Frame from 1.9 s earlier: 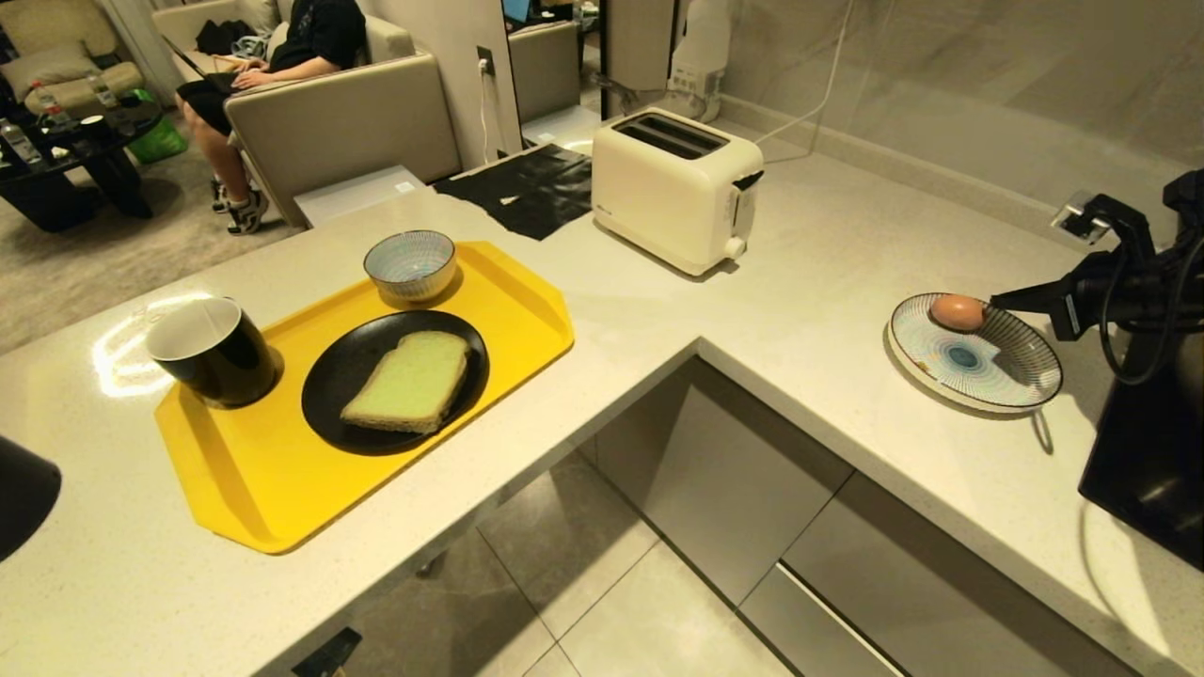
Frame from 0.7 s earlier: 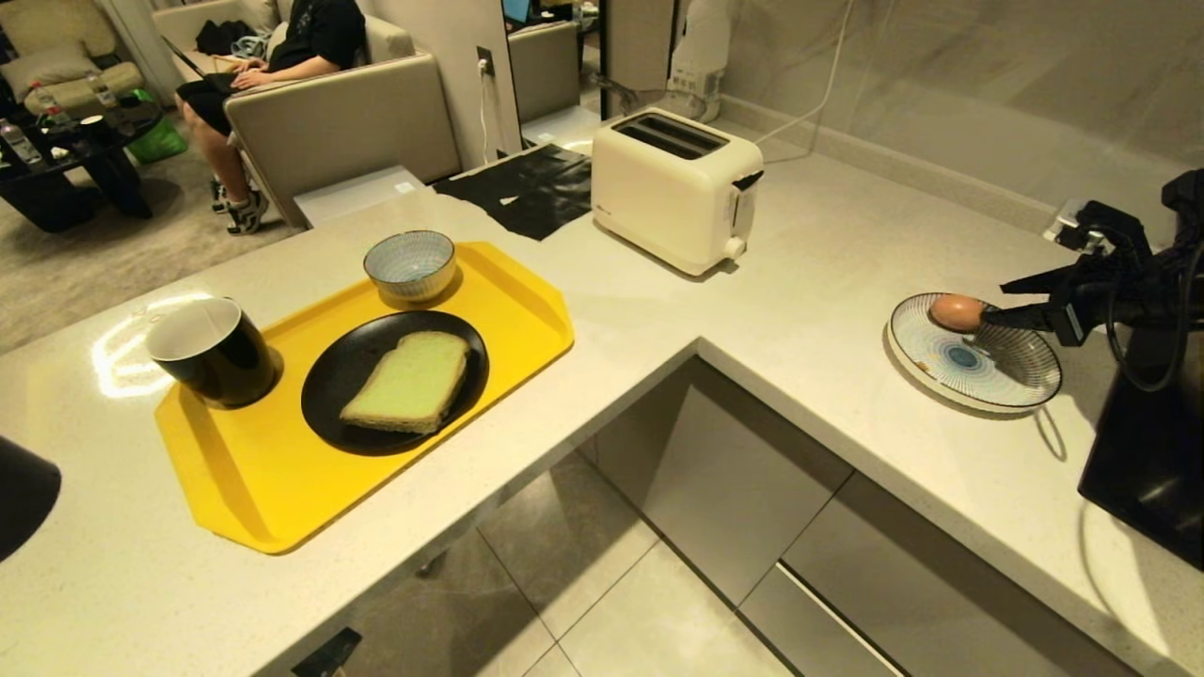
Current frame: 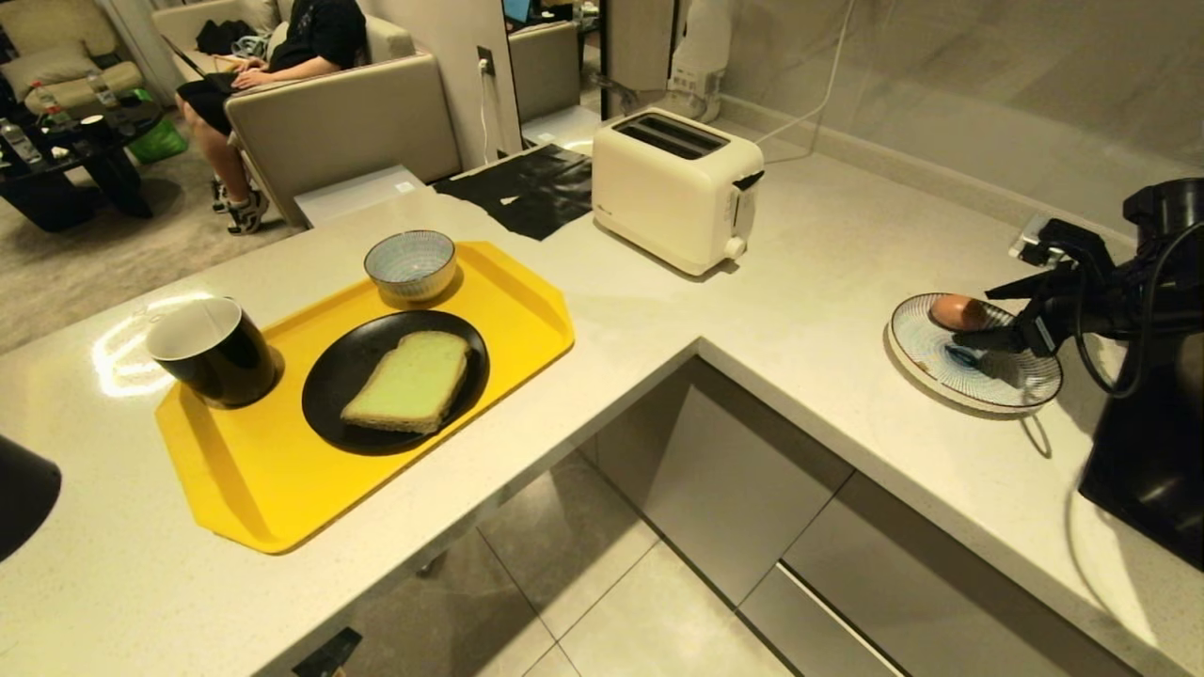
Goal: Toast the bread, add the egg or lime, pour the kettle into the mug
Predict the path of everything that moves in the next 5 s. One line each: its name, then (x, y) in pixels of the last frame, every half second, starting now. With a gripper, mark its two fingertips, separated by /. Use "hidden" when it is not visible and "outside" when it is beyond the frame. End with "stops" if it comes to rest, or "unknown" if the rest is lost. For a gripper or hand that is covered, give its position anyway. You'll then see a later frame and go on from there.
brown egg: (958, 312) (958, 312) (958, 312) (957, 312) (956, 312) (954, 312) (948, 315) (944, 321) (947, 318) (957, 296) (989, 246)
robot's right gripper: (957, 336)/(988, 292) (951, 343)/(983, 293) (946, 346)/(978, 294) (940, 346)/(973, 296) (930, 348)/(963, 299) (927, 349)/(961, 301) (928, 344)/(953, 309) (932, 337)/(945, 318) (933, 336)/(945, 317) (943, 318)/(957, 301) (966, 255)/(987, 244)

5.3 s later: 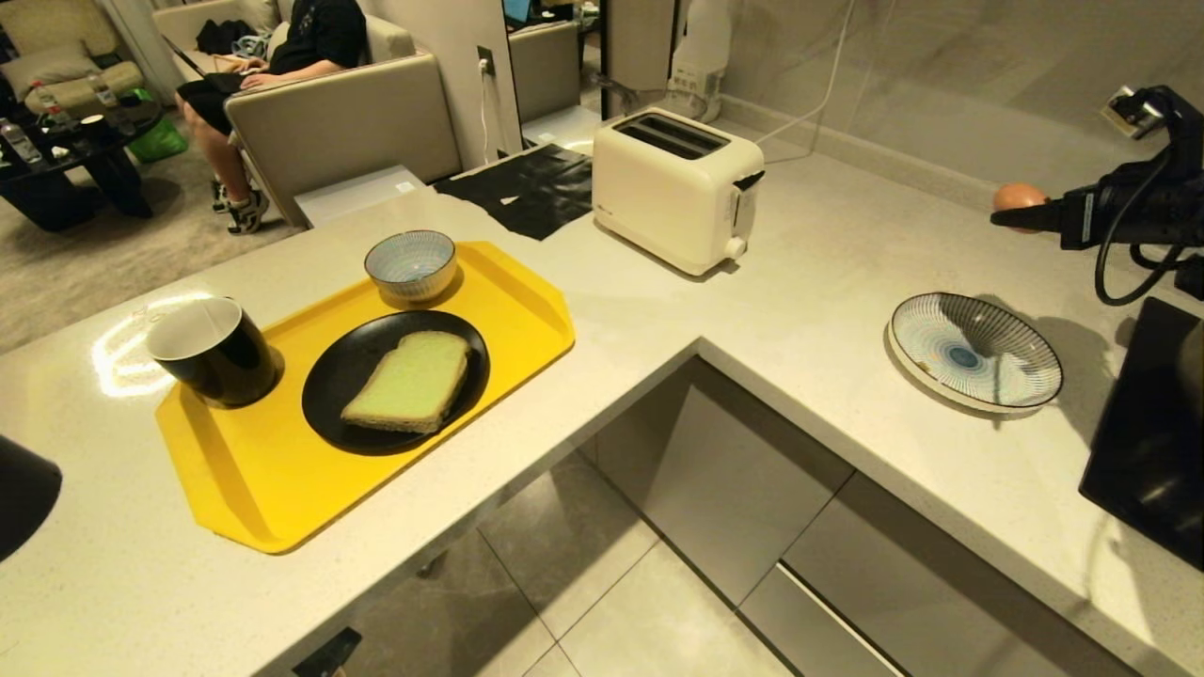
brown egg: (1021, 205) (1077, 166) (1103, 138) (1101, 133) (1115, 160) (1128, 187) (1127, 212) (1114, 236) (1100, 259) (1082, 267) (1064, 265)
robot's right gripper: (997, 217)/(1021, 210) (1051, 168)/(1083, 167) (1068, 144)/(1102, 143) (1047, 147)/(1079, 145) (1069, 180)/(1102, 178) (1092, 197)/(1128, 193) (1088, 227)/(1128, 223) (1072, 256)/(1112, 251) (1050, 270)/(1088, 262) (1061, 281)/(1105, 268) (1028, 278)/(1064, 266)

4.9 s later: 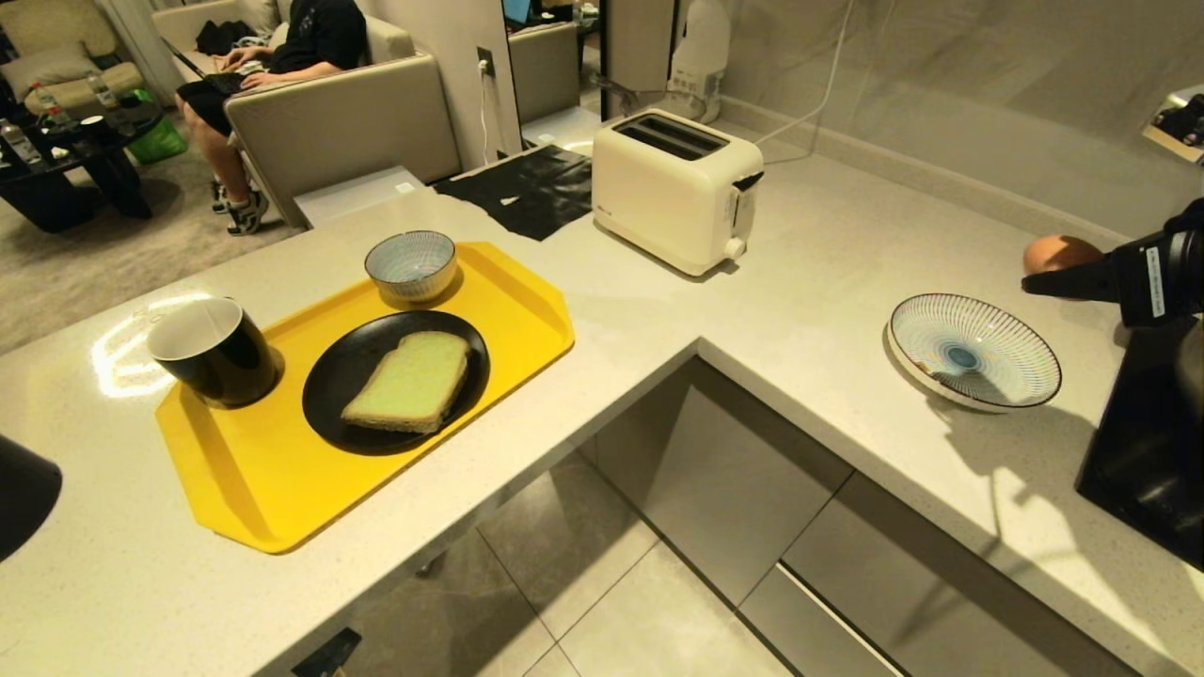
brown egg: (1063, 265) (1063, 262) (1062, 260) (1059, 261) (1048, 258) (994, 239) (860, 199) (781, 197) (713, 201) (733, 178) (758, 150)
small patterned bowl: (410, 267) (410, 267) (489, 253) (630, 244) (707, 245) (719, 246) stops
robot's right gripper: (1029, 278)/(1065, 266) (1029, 274)/(1065, 261) (1023, 271)/(1057, 258) (1023, 273)/(1057, 260) (1022, 270)/(1056, 258) (964, 257)/(994, 244) (833, 206)/(867, 197) (732, 178)/(768, 171) (691, 206)/(724, 199) (708, 182)/(742, 177) (736, 156)/(771, 151)

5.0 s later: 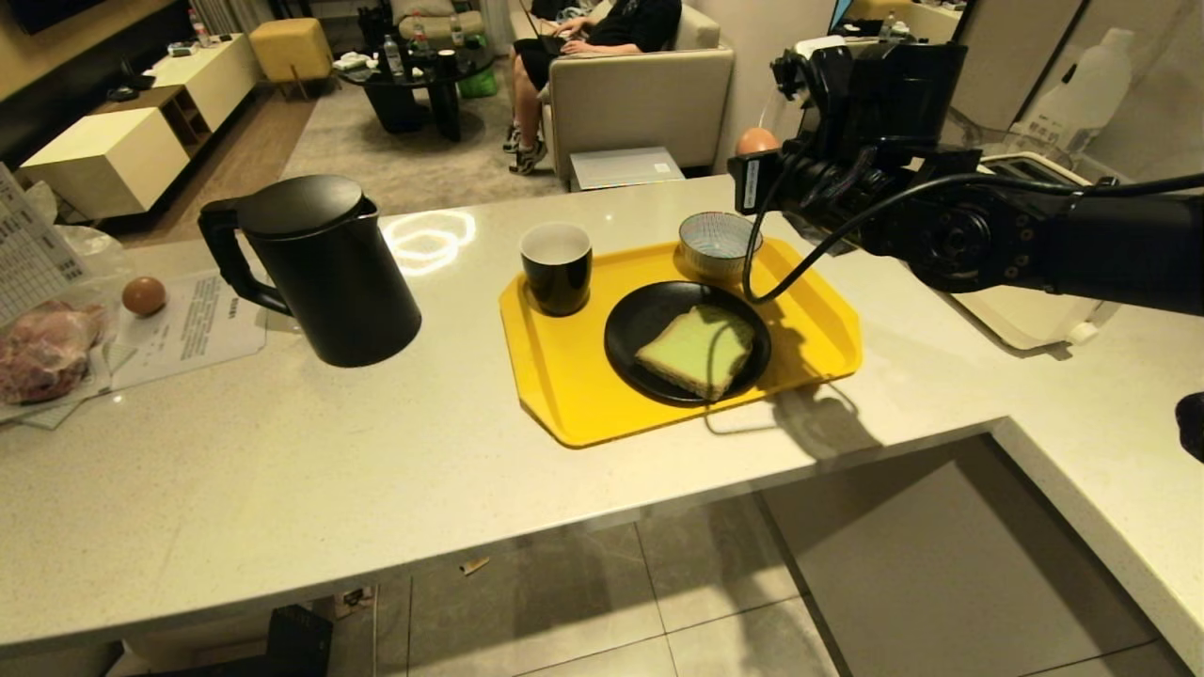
brown egg: (758, 150) (776, 125) (785, 111) (789, 108) (796, 121) (793, 156) (781, 199) (762, 239) (737, 278) stops
small patterned bowl: (719, 246) (719, 247) (719, 250) (730, 273) (737, 290) stops
robot's right gripper: (736, 156)/(771, 151) (750, 132)/(787, 128) (759, 118)/(797, 114) (763, 117)/(801, 112) (767, 123)/(805, 118) (777, 154)/(813, 143) (773, 204)/(807, 188) (746, 262)/(774, 242) (723, 295)/(748, 276) (712, 291)/(737, 272) (722, 288)/(747, 269)

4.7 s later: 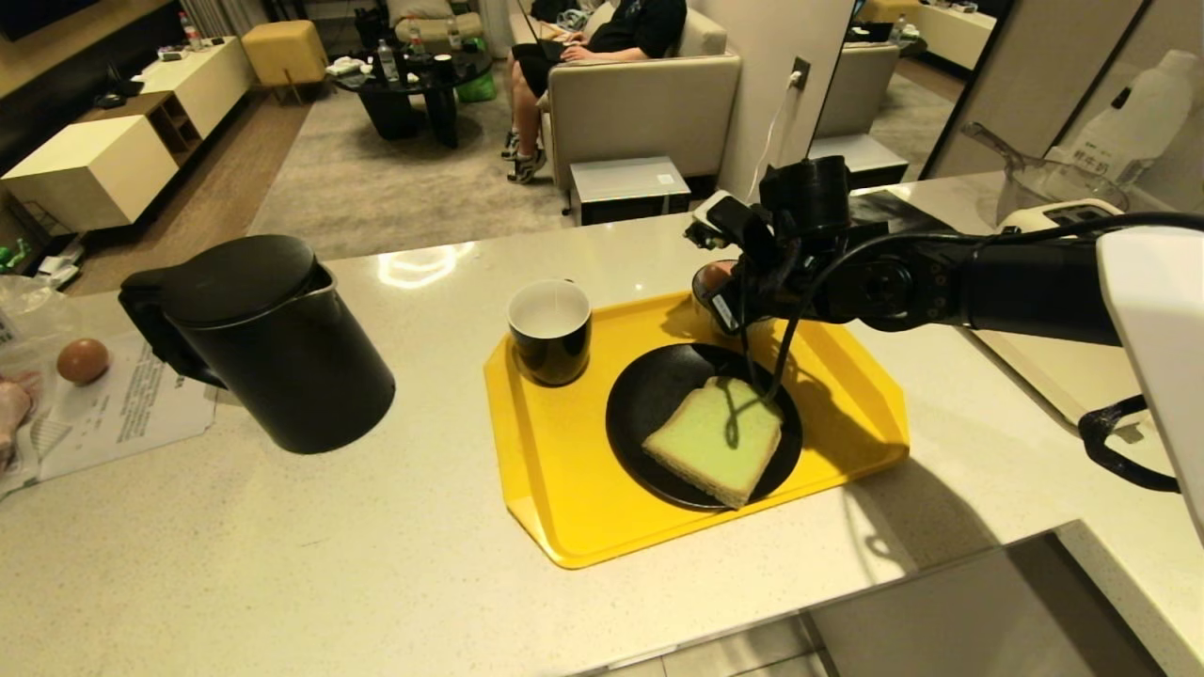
robot's right gripper: (711, 289)/(736, 270) (724, 289)/(749, 271) (723, 295)/(748, 276) (723, 299)/(747, 280) (726, 303)/(749, 284) (715, 301)/(757, 268) (715, 286)/(770, 244) (735, 225)/(811, 192) (833, 133)/(911, 115) (1022, 52)/(1024, 51) (1173, 37)/(1175, 37)

